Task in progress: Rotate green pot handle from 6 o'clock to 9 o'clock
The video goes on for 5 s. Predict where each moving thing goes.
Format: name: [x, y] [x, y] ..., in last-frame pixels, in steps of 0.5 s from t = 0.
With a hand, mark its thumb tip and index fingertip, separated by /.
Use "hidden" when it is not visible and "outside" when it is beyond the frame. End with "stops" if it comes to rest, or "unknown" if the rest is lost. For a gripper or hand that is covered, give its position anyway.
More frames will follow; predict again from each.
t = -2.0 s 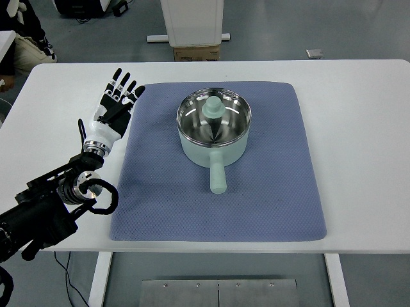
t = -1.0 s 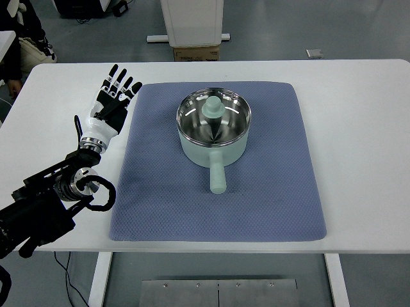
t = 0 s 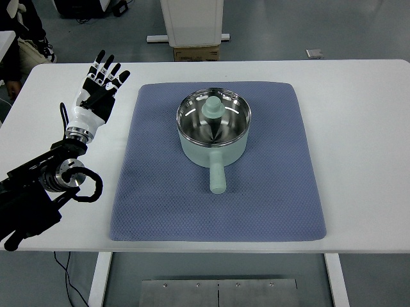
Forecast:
black and white robot hand: [128, 73]/[127, 72] [125, 53]/[124, 48] [138, 44]/[137, 28] [158, 41]/[157, 13] [175, 56]/[181, 10] [191, 88]/[207, 27] [204, 113]/[237, 39] [213, 135]/[261, 61] [219, 152]/[279, 85] [222, 171]/[291, 116] [224, 191]/[299, 151]

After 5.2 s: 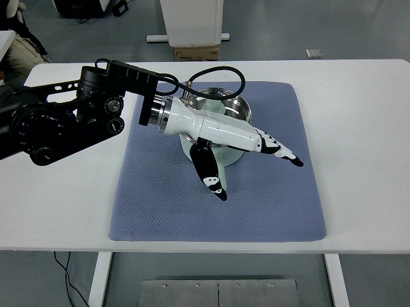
green pot with lid: [214, 132] [214, 132] [214, 132] [214, 132] [214, 132] [214, 132] [214, 132] [212, 132] [210, 132] [207, 132] [204, 131]
black and white robot hand: [225, 199]/[302, 165] [217, 210]/[292, 191] [206, 211]/[279, 200] [195, 213]/[265, 209] [190, 212]/[259, 210] [182, 211]/[248, 212] [179, 208]/[245, 211] [171, 203]/[235, 208] [159, 198]/[222, 202] [147, 192]/[211, 194] [135, 186]/[199, 188]

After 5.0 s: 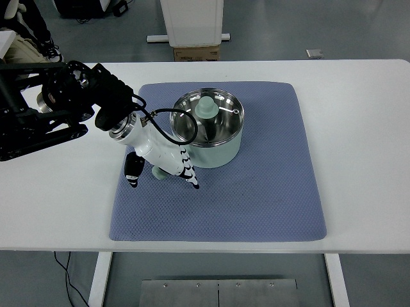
green pot with lid: [204, 131] [199, 130] [197, 129] [196, 128] [193, 126] stops
black and white robot hand: [135, 186]/[198, 188] [124, 181]/[188, 182] [114, 180]/[177, 182] [103, 177]/[166, 180] [92, 167]/[154, 169] [85, 157]/[147, 158] [83, 156]/[144, 157] [97, 171]/[159, 170] [133, 186]/[197, 174] [179, 183]/[243, 149] [209, 144]/[261, 84]

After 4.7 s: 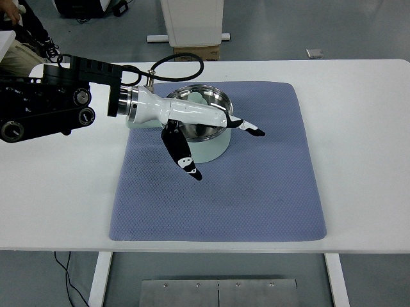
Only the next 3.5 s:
black and white robot hand: [201, 179]/[264, 134] [214, 109]/[252, 41] [190, 45]/[186, 12] [160, 40]/[147, 23] [149, 48]/[130, 45] [153, 56]/[133, 58] [154, 60]/[135, 63] [160, 62]/[141, 66]

